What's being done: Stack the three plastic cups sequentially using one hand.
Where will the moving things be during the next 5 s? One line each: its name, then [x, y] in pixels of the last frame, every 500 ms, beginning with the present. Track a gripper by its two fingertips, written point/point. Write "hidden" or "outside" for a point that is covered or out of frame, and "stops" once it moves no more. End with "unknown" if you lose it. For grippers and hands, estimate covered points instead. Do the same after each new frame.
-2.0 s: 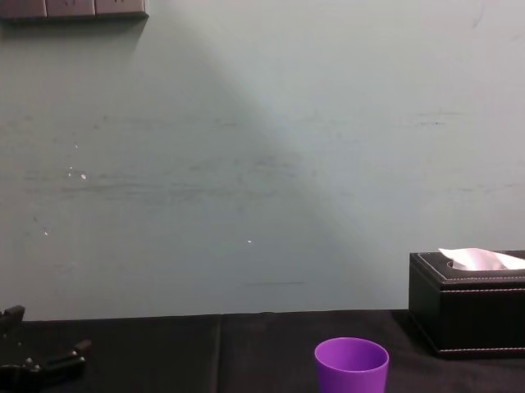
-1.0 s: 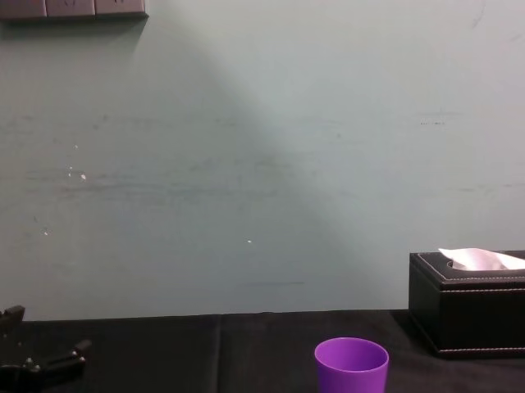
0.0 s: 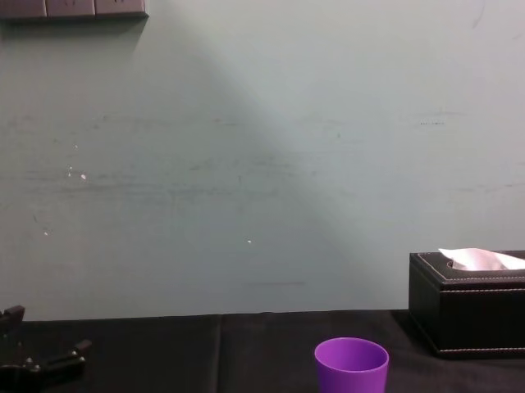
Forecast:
blue plastic cup: hidden hidden hidden [367, 269] [361, 291] [356, 310] [349, 324] [347, 341] [348, 356] [350, 370] [352, 373]
right gripper: outside outside outside [352, 254]/[380, 233] [346, 278]/[373, 255] [340, 297]/[368, 273] [333, 313]/[361, 287] [330, 329]/[358, 301] [329, 329]/[361, 300] [328, 329]/[364, 299] [346, 328]/[379, 295]

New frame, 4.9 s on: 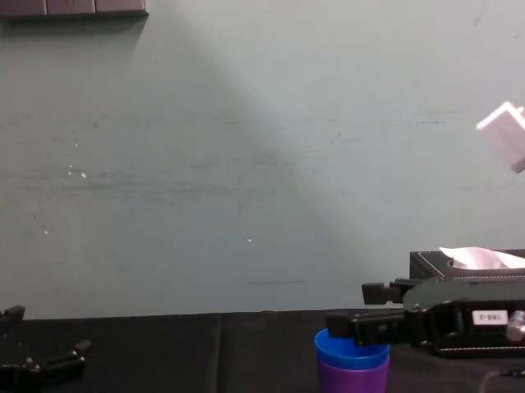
right gripper: [329, 325]/[365, 294] [415, 341]/[435, 300] [520, 382]/[523, 341] outside outside outside outside outside outside outside outside

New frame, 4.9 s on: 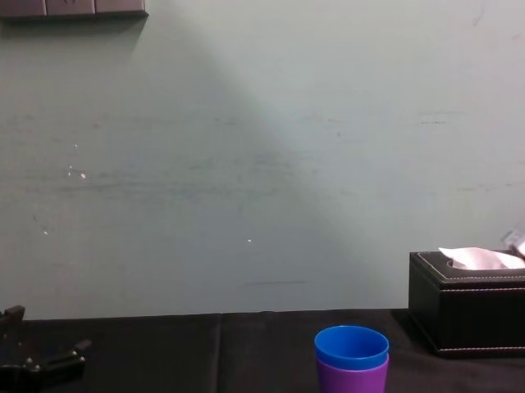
lime green plastic cup: hidden [366, 391] [381, 313] [375, 268] [361, 270] [351, 279] [349, 292] [348, 306] [348, 321] [349, 338] [351, 355]
right gripper: outside [351, 391]/[381, 374] [367, 308]/[394, 275] [360, 259]/[388, 232] [346, 261]/[374, 239] [335, 270]/[363, 248] [332, 283]/[360, 261] [331, 298]/[358, 275] [331, 311]/[357, 287] stops

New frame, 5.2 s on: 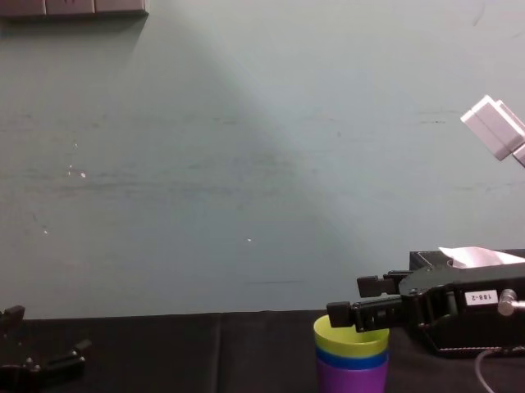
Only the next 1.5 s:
right gripper: [330, 314]/[360, 287] [390, 316]/[423, 286] [450, 318]/[486, 286] [486, 319]/[523, 286]

